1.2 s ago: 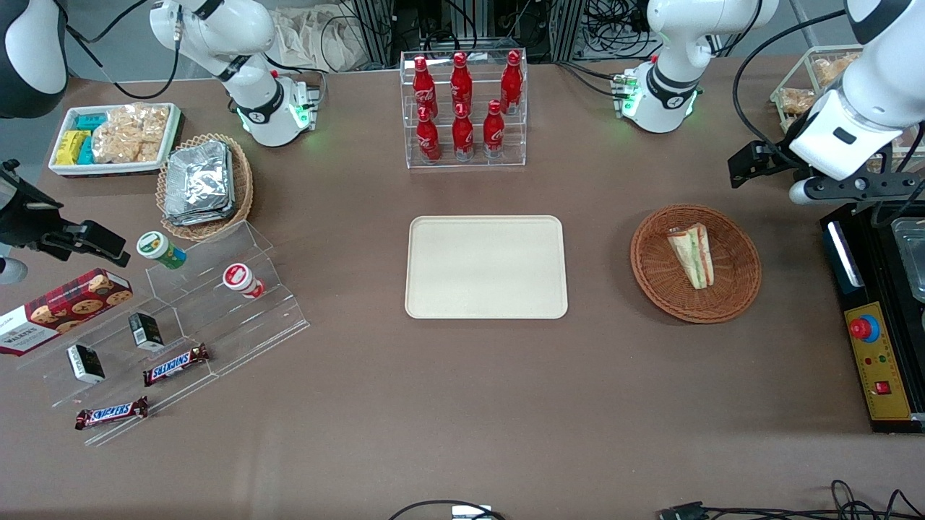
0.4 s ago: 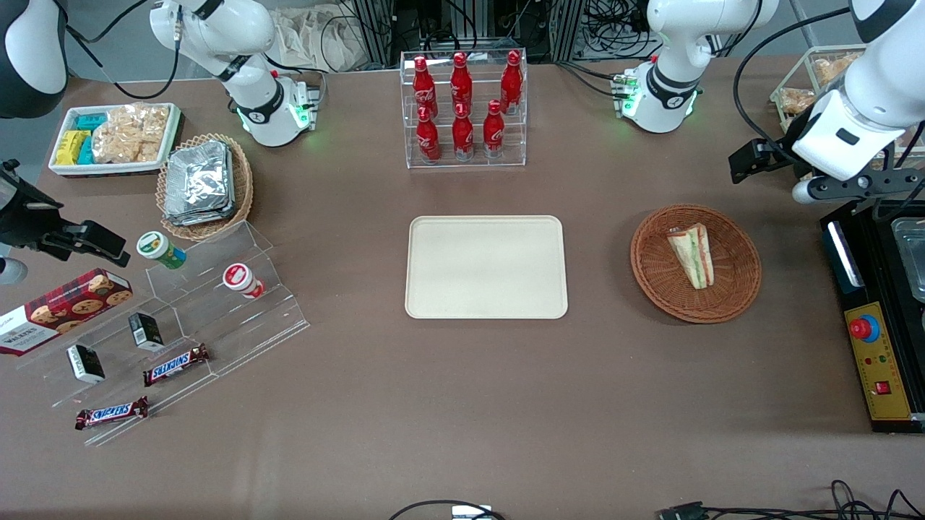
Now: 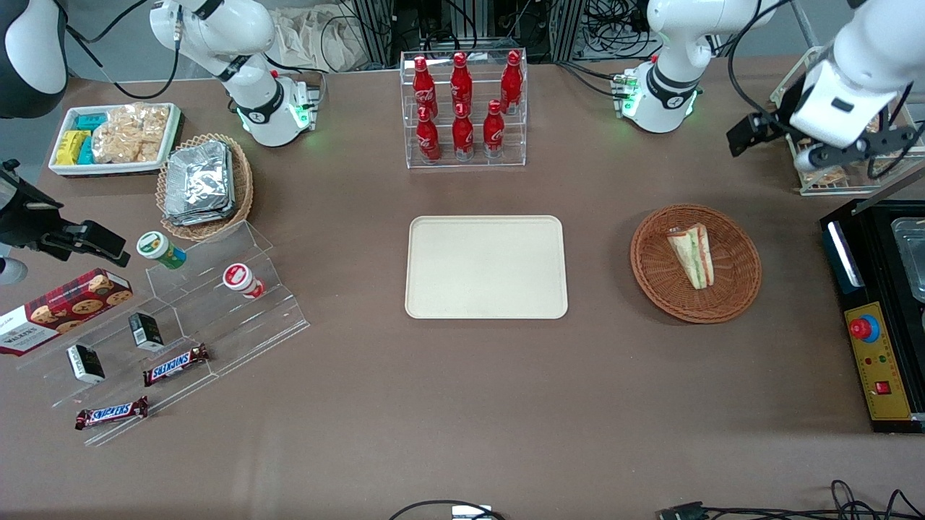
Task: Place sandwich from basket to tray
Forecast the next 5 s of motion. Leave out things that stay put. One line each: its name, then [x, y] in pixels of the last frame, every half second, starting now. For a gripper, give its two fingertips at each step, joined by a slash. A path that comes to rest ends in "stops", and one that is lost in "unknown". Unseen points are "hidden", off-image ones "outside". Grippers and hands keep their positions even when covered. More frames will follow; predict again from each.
wrapped triangular sandwich: [694, 254] [694, 254] [694, 254] [694, 254] [694, 254] [694, 255] [696, 256] [701, 253] [717, 214] [661, 200] [606, 186]
gripper: [735, 152]/[790, 139] [734, 141]/[788, 127] [724, 185]/[771, 171] [704, 221]/[745, 208] [691, 247]/[726, 234] [681, 255]/[714, 243] [686, 254]/[705, 247] [693, 253]/[700, 250] [735, 198]/[744, 196] [747, 167]/[759, 164] [610, 163]/[621, 159]

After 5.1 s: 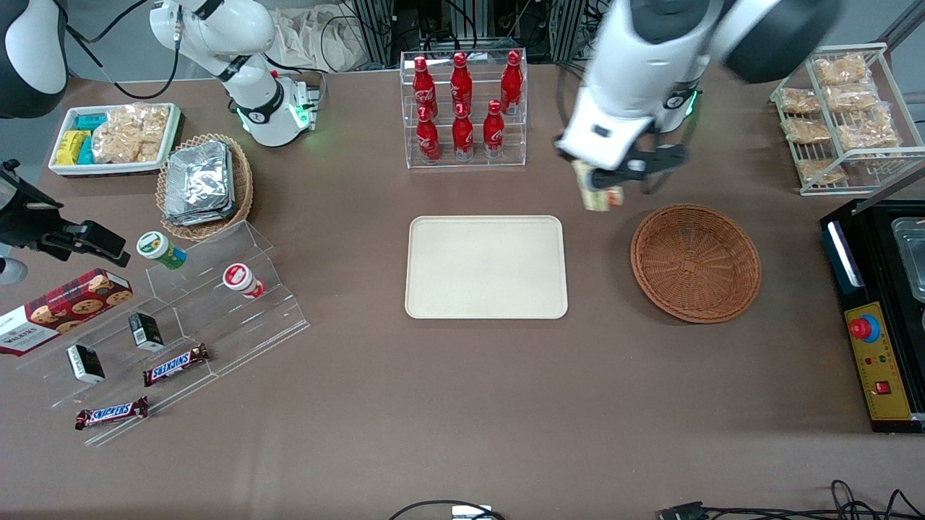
wrapped triangular sandwich: [597, 183] [569, 206] [540, 229] [538, 256] [542, 268] stops
gripper: [584, 159]/[595, 156] [521, 170]/[531, 167] [524, 209]/[533, 208] [536, 244]/[544, 244] [537, 259]/[545, 260] [533, 260]/[550, 261] [540, 264]/[580, 262] [596, 222]/[645, 219] [710, 187]/[764, 180] [753, 185]/[808, 181] [774, 197]/[833, 192]

